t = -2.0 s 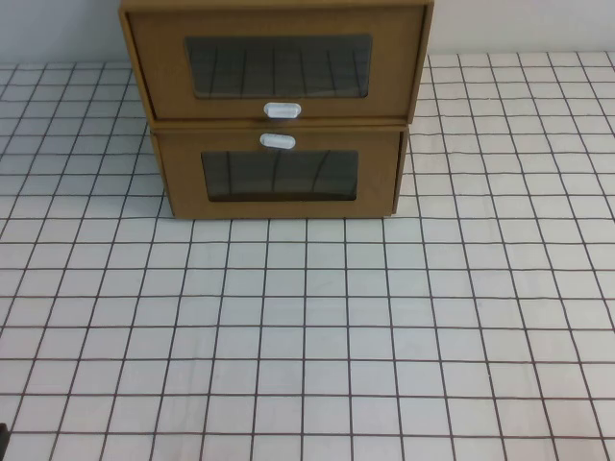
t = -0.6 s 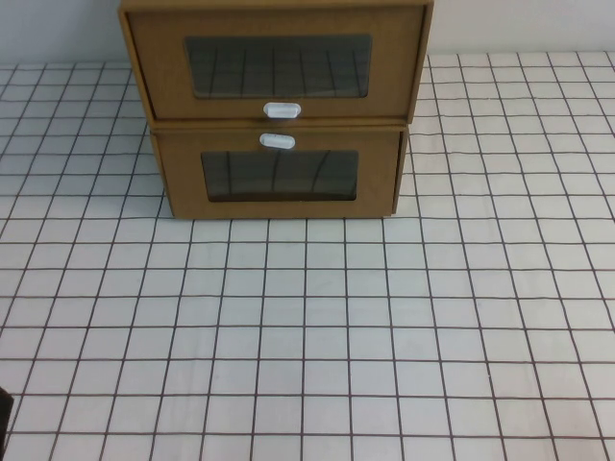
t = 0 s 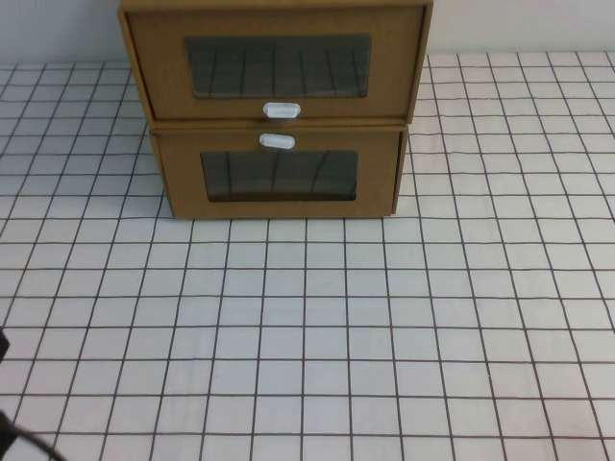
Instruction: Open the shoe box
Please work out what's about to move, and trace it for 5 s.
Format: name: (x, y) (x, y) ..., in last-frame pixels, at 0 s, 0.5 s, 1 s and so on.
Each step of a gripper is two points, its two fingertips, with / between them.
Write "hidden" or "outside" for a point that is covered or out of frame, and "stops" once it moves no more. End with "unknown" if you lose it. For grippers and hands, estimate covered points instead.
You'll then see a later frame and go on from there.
left gripper: (0, 331)/(6, 342) (108, 13)/(108, 31) outside outside outside outside outside outside outside outside outside
right gripper: outside outside outside outside outside outside outside (456, 242)/(462, 276) (356, 185)/(355, 219) (289, 148)/(284, 182) (295, 128)/(287, 170)

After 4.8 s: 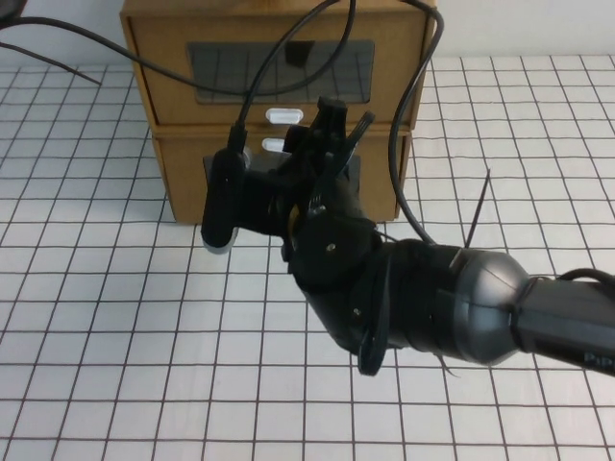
brown cardboard shoe box drawer: (281, 68) (281, 74) (282, 75) (282, 75) (282, 75) (282, 75) (282, 75) (282, 75) (282, 75) (282, 78) (283, 81)
right gripper: (297, 129)/(288, 173) (293, 128)/(286, 165) (281, 123)/(276, 158) (281, 114)/(278, 147) (284, 118)/(281, 149) (281, 108)/(278, 139) (279, 109)/(277, 137) (279, 112)/(278, 134) (280, 115)/(278, 130) (280, 120)/(279, 134) (281, 126)/(280, 139)

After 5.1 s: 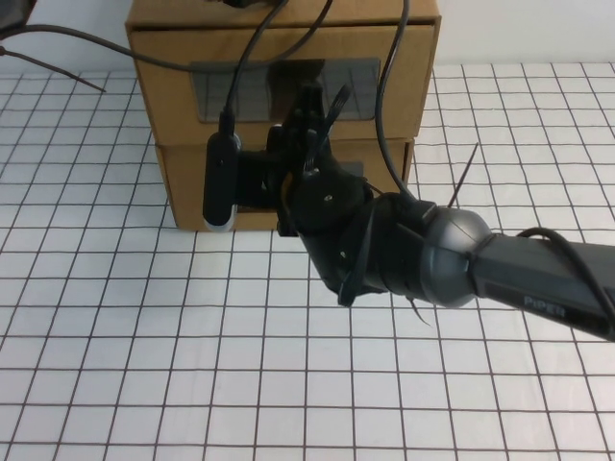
brown cardboard shoe box drawer: (283, 82) (280, 98) (277, 119) (278, 140) (276, 152) (272, 157) stops
left gripper: (238, 6)/(271, 2) outside outside outside outside outside outside outside outside (28, 395)/(41, 398) (28, 395)/(41, 398)
right gripper: (282, 128)/(281, 140) (277, 164)/(276, 176) (274, 206)/(273, 217) (276, 247)/(275, 258) (293, 250)/(287, 266) (383, 163)/(370, 201) (485, 58)/(471, 120) outside outside outside outside

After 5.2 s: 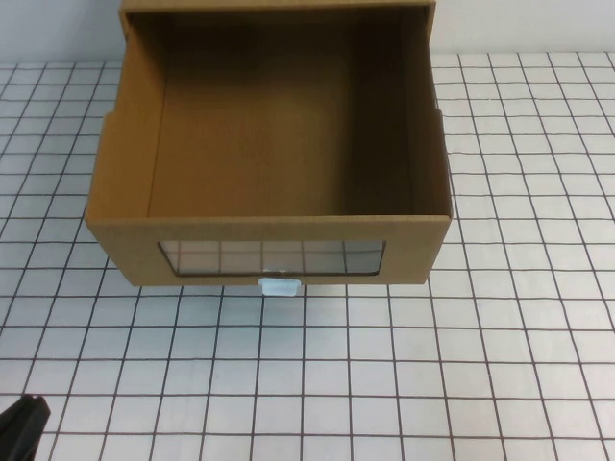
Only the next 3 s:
left gripper: (28, 396)/(41, 399) (30, 398)/(43, 401) (31, 400)/(45, 403) (32, 401)/(45, 403) (32, 401)/(45, 403) (3, 383)/(11, 386) (2, 424)/(8, 426)

